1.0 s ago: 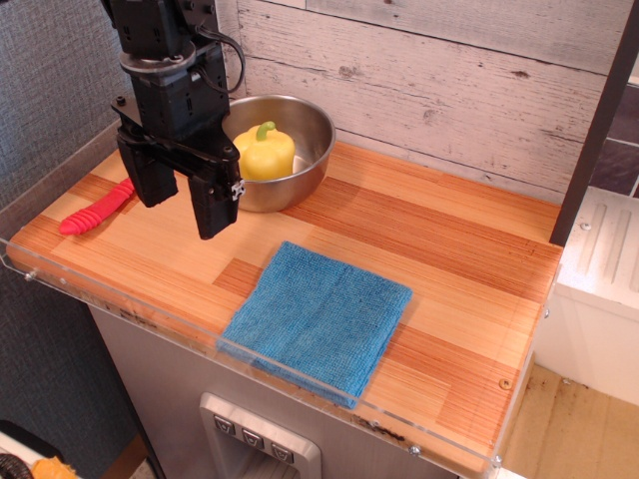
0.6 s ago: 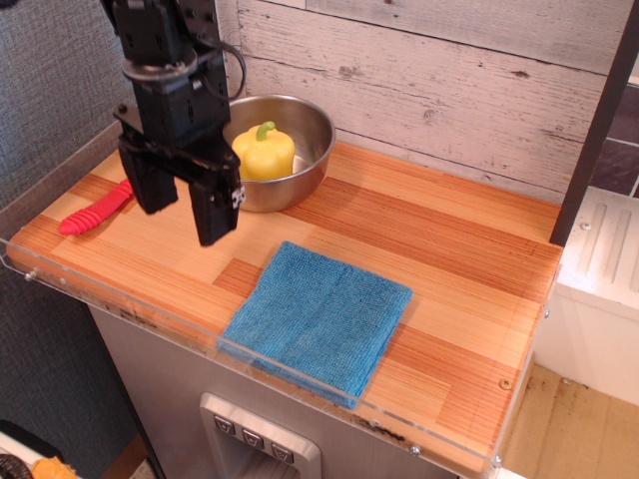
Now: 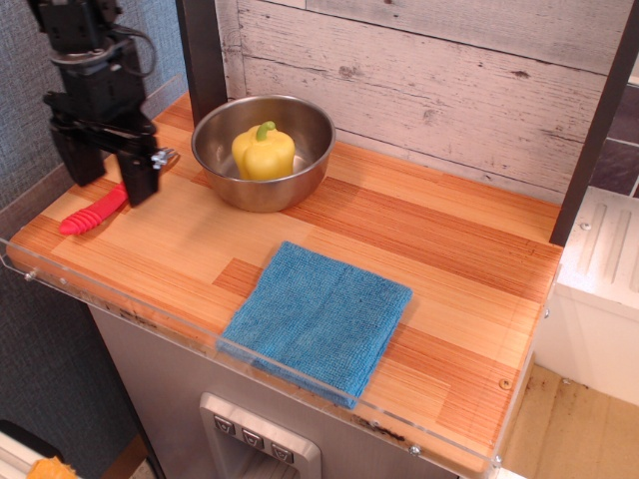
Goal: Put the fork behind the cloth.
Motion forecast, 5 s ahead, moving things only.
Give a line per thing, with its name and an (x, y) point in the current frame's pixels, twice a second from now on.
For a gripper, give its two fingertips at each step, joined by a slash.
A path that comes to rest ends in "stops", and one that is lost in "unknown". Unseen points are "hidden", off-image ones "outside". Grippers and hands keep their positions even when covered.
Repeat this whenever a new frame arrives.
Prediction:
fork with red handle: (116, 195) (116, 195) (116, 195) (116, 195) (116, 195) (117, 197) (119, 201) (143, 123) (290, 137) (409, 211) (413, 235)
black robot gripper: (91, 181)/(140, 202) (96, 203)/(143, 225) (93, 201)/(140, 221) (84, 192)/(130, 212) (86, 204)/(130, 224) (92, 204)/(121, 218) (95, 205)/(119, 217) (122, 130)/(149, 141) (272, 141)/(299, 152) (384, 218)/(415, 231) (388, 242)/(420, 252)

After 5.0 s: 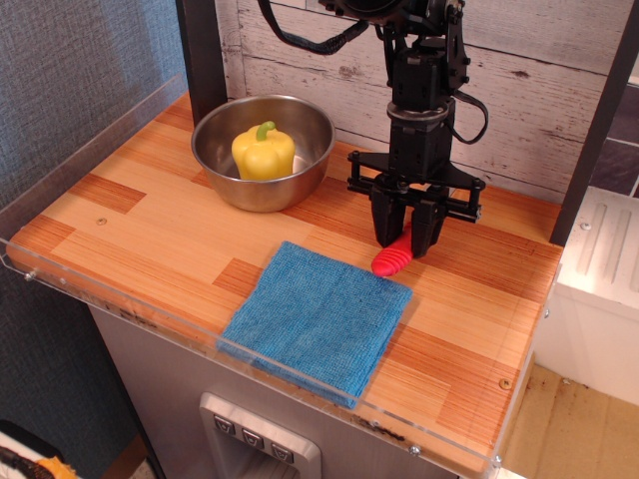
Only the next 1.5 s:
black robot gripper: (388, 242)/(420, 252) (321, 185)/(370, 207) (255, 127)/(321, 162) (215, 136)/(280, 170)

